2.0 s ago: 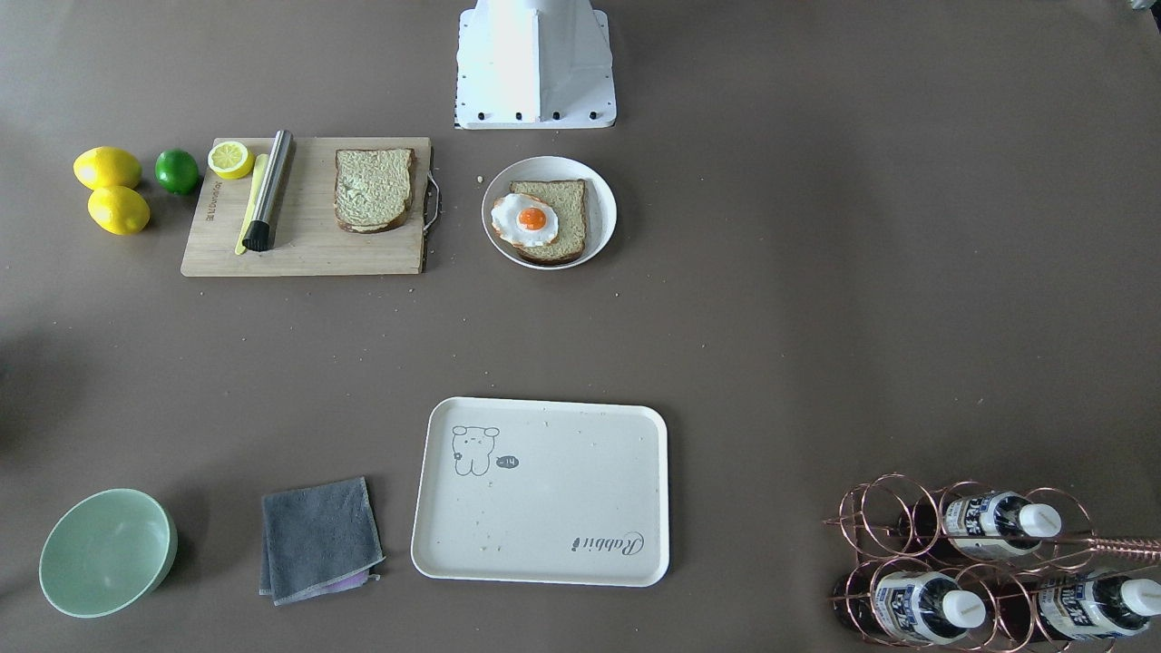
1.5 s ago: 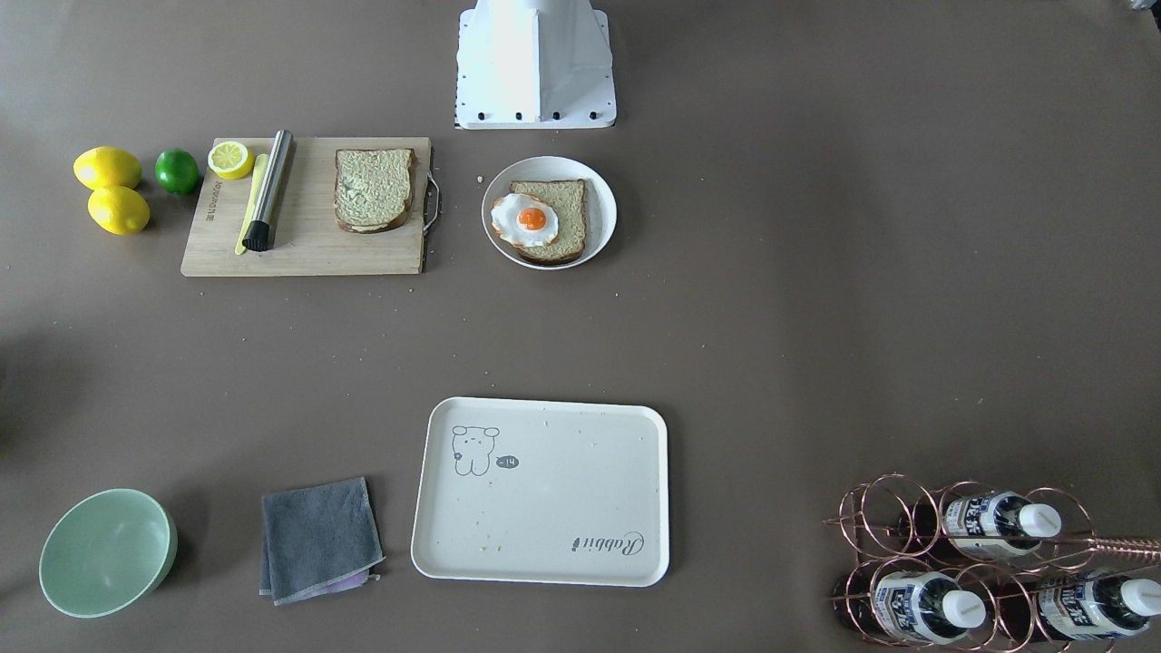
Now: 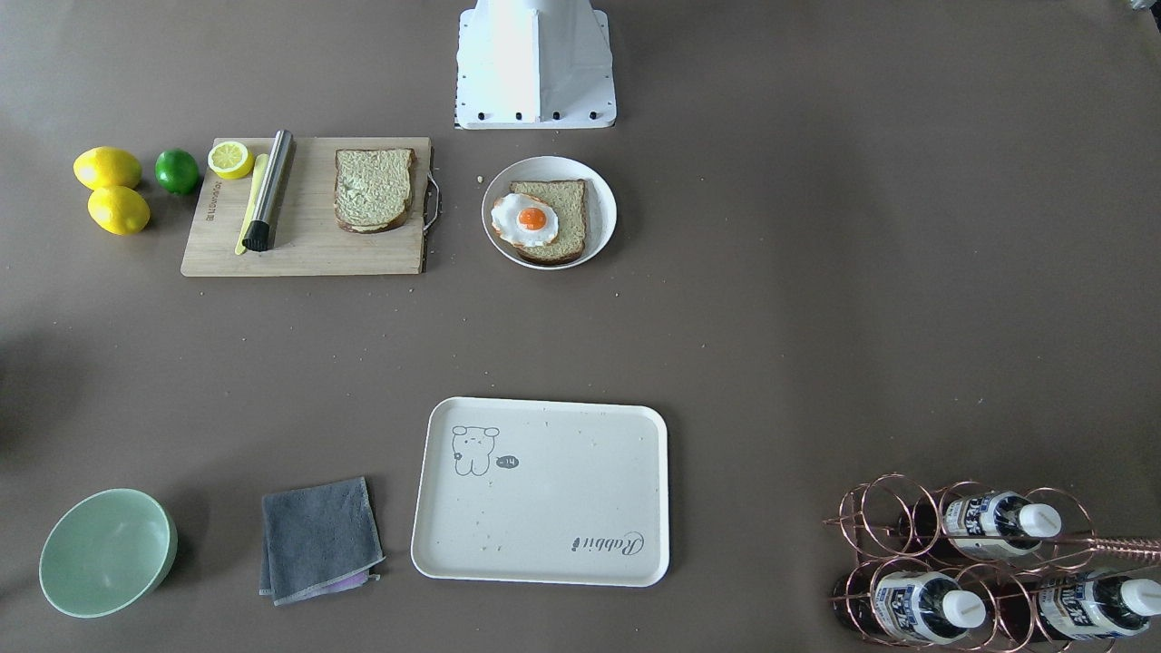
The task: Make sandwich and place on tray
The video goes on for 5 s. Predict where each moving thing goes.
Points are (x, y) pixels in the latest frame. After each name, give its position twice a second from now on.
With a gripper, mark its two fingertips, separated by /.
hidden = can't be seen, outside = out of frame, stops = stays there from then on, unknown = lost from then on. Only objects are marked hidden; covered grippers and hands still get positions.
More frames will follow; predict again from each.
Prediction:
robot's left gripper: outside outside outside outside outside outside outside outside outside outside outside/(1159, 233)

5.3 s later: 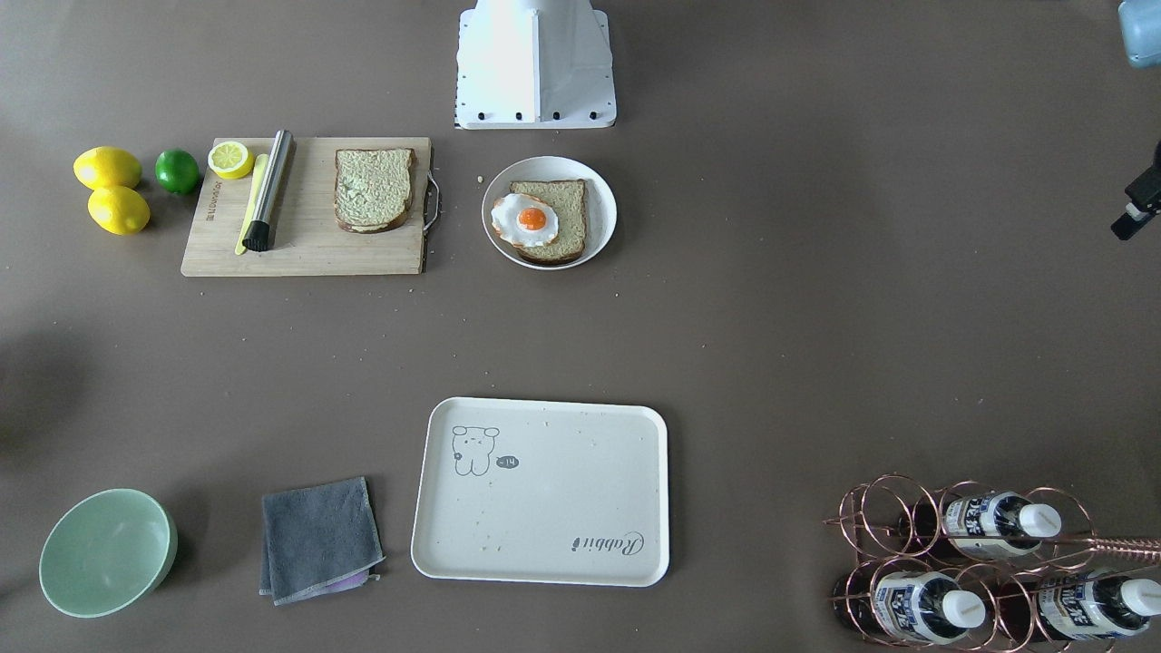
plain bread slice: (374, 189) (374, 189) (374, 189) (374, 189) (374, 189) (374, 189) (374, 189) (374, 189) (374, 189) (386, 186) (401, 182)
robot's left gripper: outside/(1121, 233) (1063, 241)/(1003, 235) (912, 256)/(856, 256) (846, 244)/(792, 246) (842, 241)/(788, 244) stops
robot's right gripper: outside (12, 283)/outside (130, 249)/(53, 265) (267, 232)/(203, 247) (351, 202)/(293, 217) (357, 189)/(303, 205) (359, 195)/(306, 209) (361, 196)/(316, 209) (362, 197)/(329, 206) (351, 203)/(341, 205) (341, 195)/(333, 197)

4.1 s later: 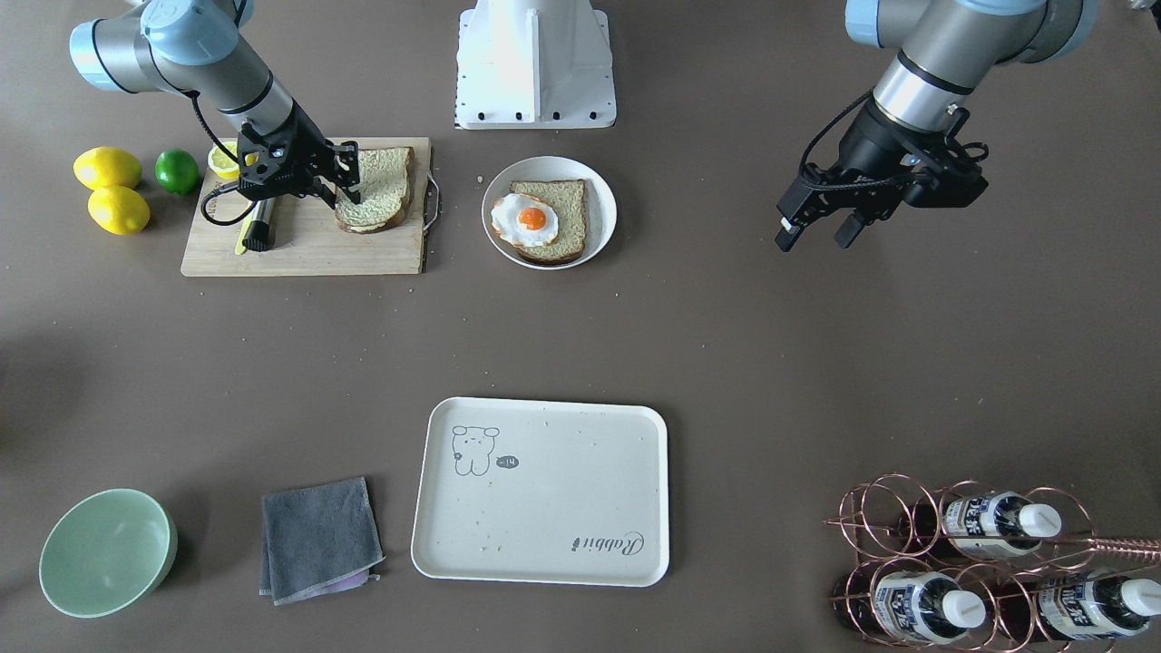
plain bread slice: (374, 189) (389, 185) (404, 181) (421, 179) (467, 190) (512, 201) (538, 208) stops
robot's left gripper: (837, 244)/(783, 247) (837, 245)/(782, 247) (836, 245)/(782, 247) (836, 247)/(782, 250) (839, 249)/(785, 252) (839, 252)/(786, 256) (836, 254)/(782, 258) (835, 255)/(781, 260) (804, 251)/(750, 255) (724, 229)/(673, 232) (670, 202)/(622, 203)
robot's right gripper: (359, 199)/(333, 205) (350, 203)/(340, 205) (340, 192)/(332, 195) (392, 194)/(388, 196) (480, 200)/(475, 202) (504, 209)/(499, 210) (510, 218)/(505, 220) (525, 215)/(497, 223) (525, 211)/(466, 226) (468, 236)/(406, 249) (413, 255)/(349, 268)

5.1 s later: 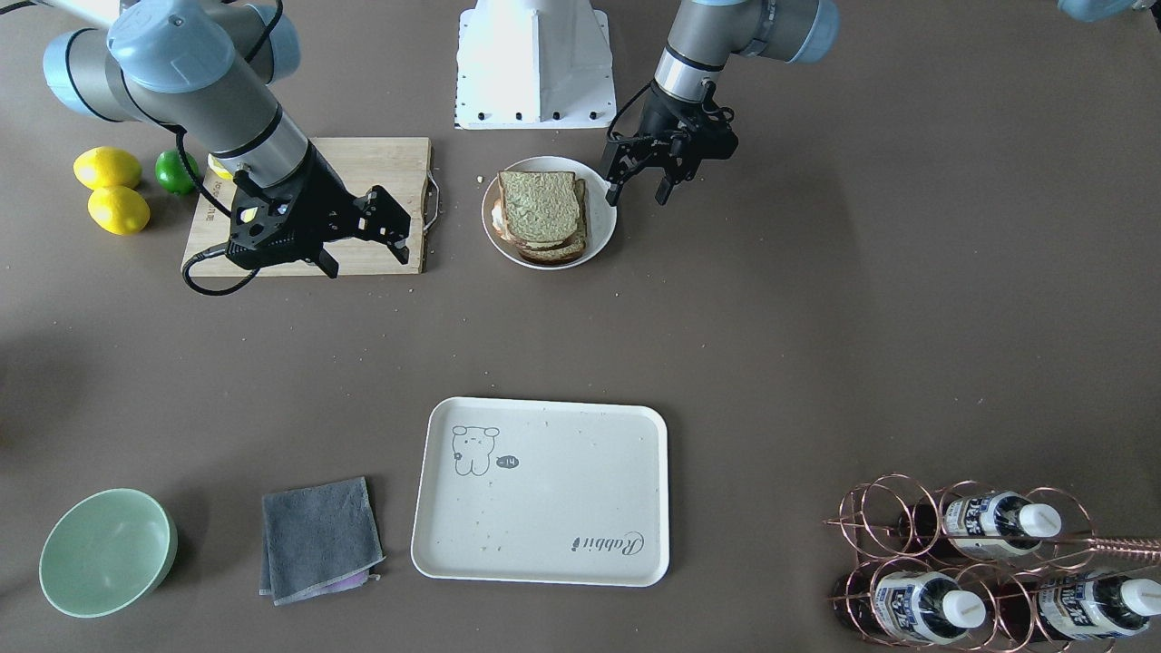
plain bread slice: (541, 210) (541, 210) (541, 210) (540, 215) (540, 229) (539, 246) (536, 377) (536, 450) (538, 489) stops
white round plate: (548, 212) (548, 212) (548, 212) (549, 217) (551, 229) (553, 246) (550, 375) (551, 447) (552, 486) stops
darker bread slice: (548, 219) (548, 219) (548, 219) (548, 224) (548, 238) (548, 255) (548, 381) (549, 451) (550, 489) stops
fried egg: (524, 219) (524, 219) (524, 219) (524, 225) (523, 241) (522, 261) (519, 396) (521, 470) (523, 509) stops
robot's left gripper: (660, 201)/(613, 202) (640, 212)/(603, 214) (632, 212)/(599, 214) (614, 211)/(607, 211) (602, 198)/(601, 198) (623, 232)/(622, 232) (624, 338)/(622, 339) (616, 419)/(614, 419) (619, 440)/(617, 441) (645, 436)/(612, 455) (693, 378)/(644, 400)
robot's right gripper: (404, 258)/(339, 272) (389, 265)/(325, 276) (388, 266)/(323, 277) (385, 266)/(321, 277) (385, 262)/(320, 274) (377, 251)/(312, 263) stops

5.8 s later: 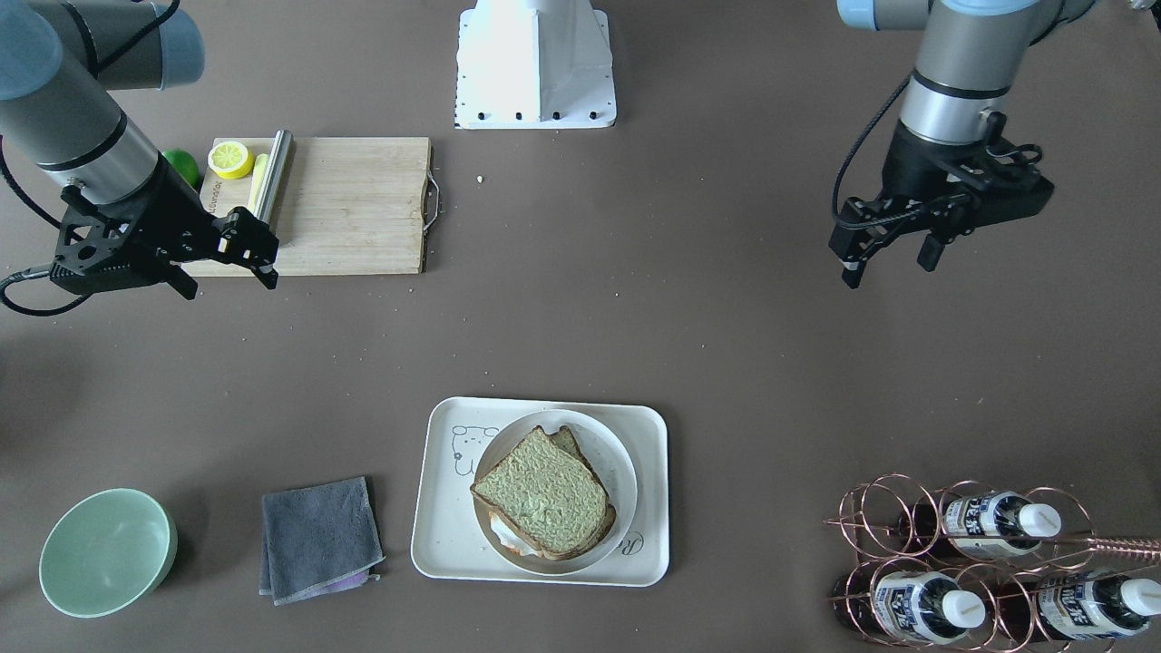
robot's left gripper: (918, 268)/(849, 283) outside/(1112, 249) outside outside outside stops
robot's right gripper: (272, 283)/(198, 292) (75, 296)/outside outside outside outside outside stops

